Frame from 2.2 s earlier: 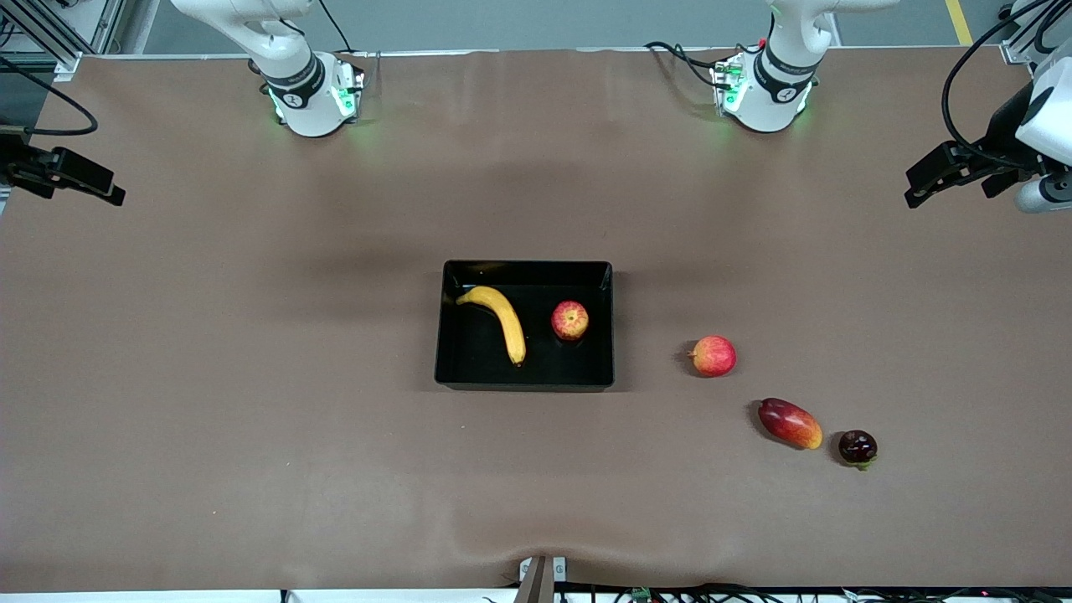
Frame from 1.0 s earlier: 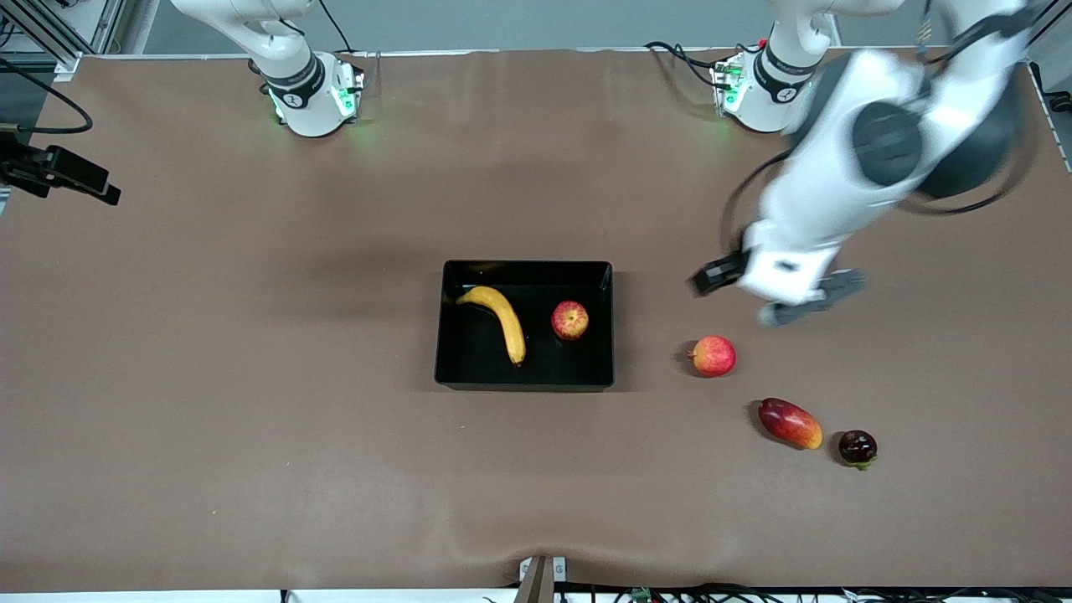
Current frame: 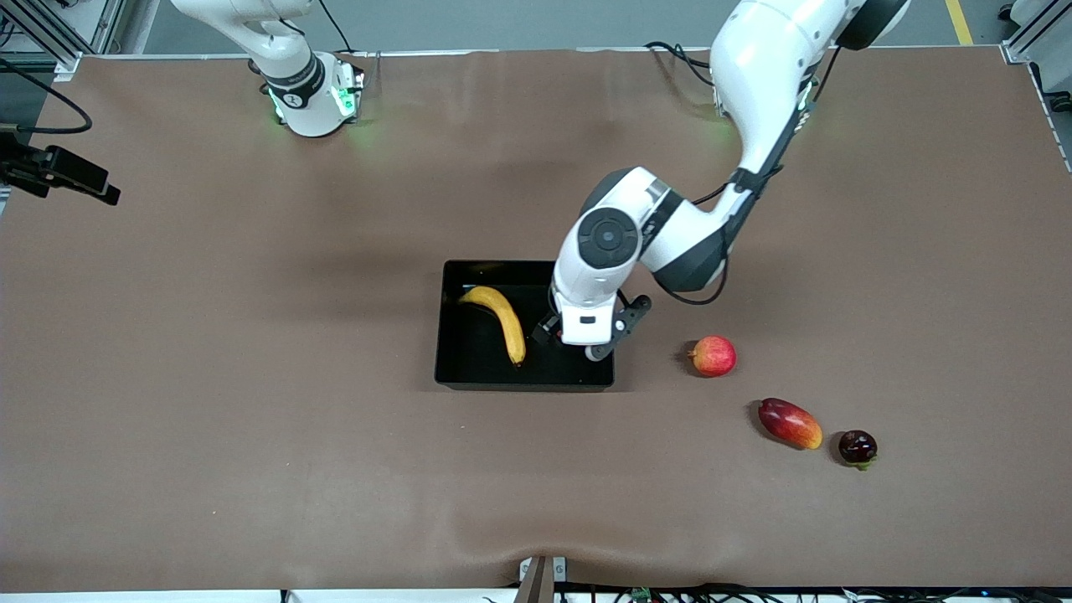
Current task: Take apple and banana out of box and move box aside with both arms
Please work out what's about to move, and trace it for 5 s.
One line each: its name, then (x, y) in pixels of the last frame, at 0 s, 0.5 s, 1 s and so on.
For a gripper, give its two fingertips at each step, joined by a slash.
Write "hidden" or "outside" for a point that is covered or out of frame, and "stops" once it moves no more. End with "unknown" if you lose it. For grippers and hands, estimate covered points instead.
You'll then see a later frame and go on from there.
red-yellow apple: hidden hidden hidden hidden (719, 320) (830, 330) (864, 342) hidden hidden (854, 353) (854, 353)
robot's left gripper: (548, 334)/(581, 300) (553, 333)/(585, 303) (558, 331)/(583, 308) (560, 333)/(588, 307) (715, 333)/(750, 304) (833, 343)/(867, 319) (846, 359)/(875, 340) (842, 365)/(876, 345) (814, 347)/(859, 325) (672, 312)/(720, 291) (565, 325)/(613, 311)

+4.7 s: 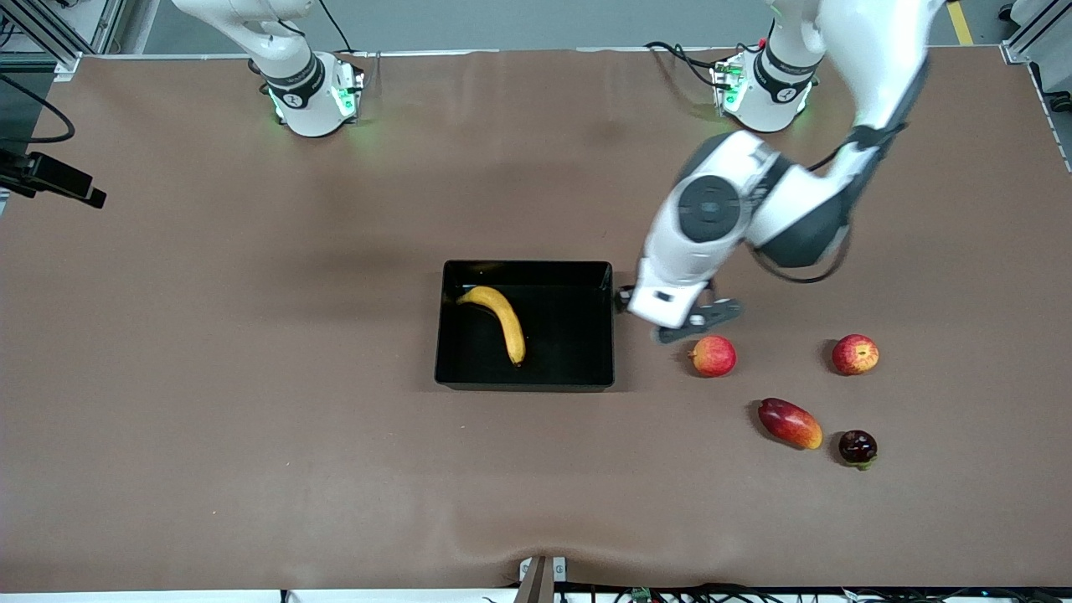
yellow banana: (496, 322) (496, 322) (496, 322) (497, 321) (497, 320) (553, 315) (640, 308) (709, 307) (738, 319) (767, 331) (768, 332)
robot's left gripper: (631, 308)/(679, 290) (546, 333)/(593, 321) (495, 330)/(539, 320) (490, 329)/(531, 320) (502, 331)/(519, 327) (505, 327)/(524, 322) (612, 330)/(633, 319) (750, 323)/(768, 312) (765, 331)/(779, 321) (774, 338)/(788, 328) (780, 354)/(814, 329)
robot's right gripper: (38, 191)/(101, 201) (37, 191)/(101, 201) (37, 191)/(100, 201) (47, 184)/(107, 191) (75, 182)/(128, 180) (88, 181)/(138, 176) (161, 171)/(208, 155) (277, 214)/(319, 200) (403, 263)/(439, 253) (434, 298)/(477, 279) (407, 305)/(452, 300)

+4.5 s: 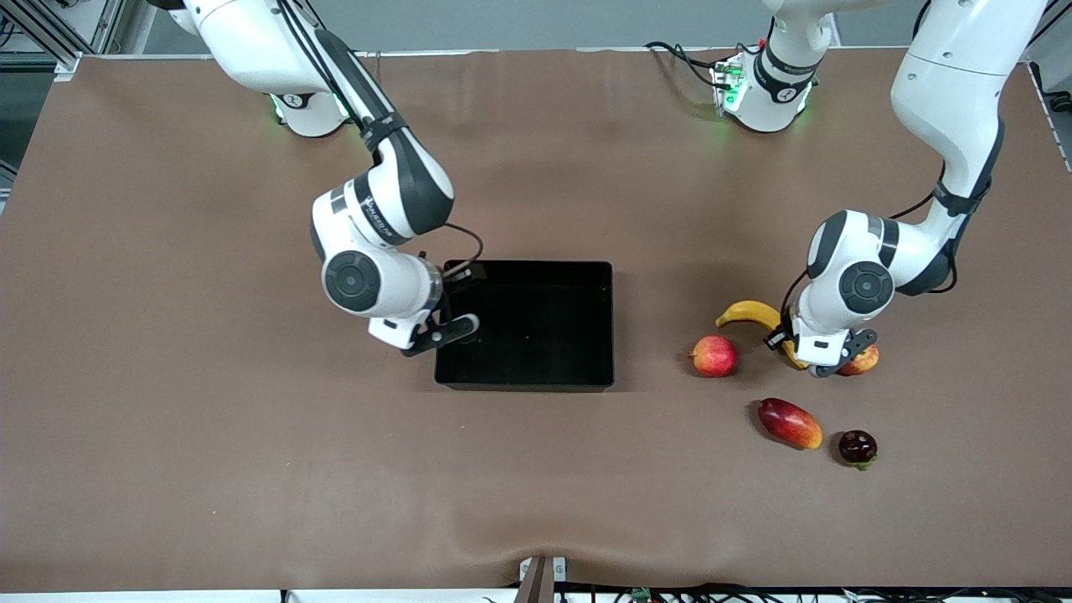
black rectangular box: (524, 323) (524, 323) (524, 323) (492, 328) (407, 339) (337, 344) (268, 349) (221, 352) stops
robot's left gripper: (775, 338)/(789, 328) (781, 354)/(815, 329) (819, 345)/(864, 312) (851, 317)/(912, 293) (934, 259)/(1010, 251) (948, 211)/(1018, 210) (919, 198)/(989, 194) (921, 199)/(990, 194) (921, 198)/(991, 193) (935, 196)/(1005, 192) (897, 192)/(966, 186)
robot's right gripper: (433, 299)/(476, 280) (407, 305)/(452, 300) (422, 308)/(453, 308) (440, 307)/(443, 307) (331, 318)/(334, 318) (150, 308)/(153, 307) (143, 321)/(145, 321) (105, 338)/(134, 336) (110, 315)/(164, 312) (113, 233)/(175, 237) (80, 190)/(141, 202)

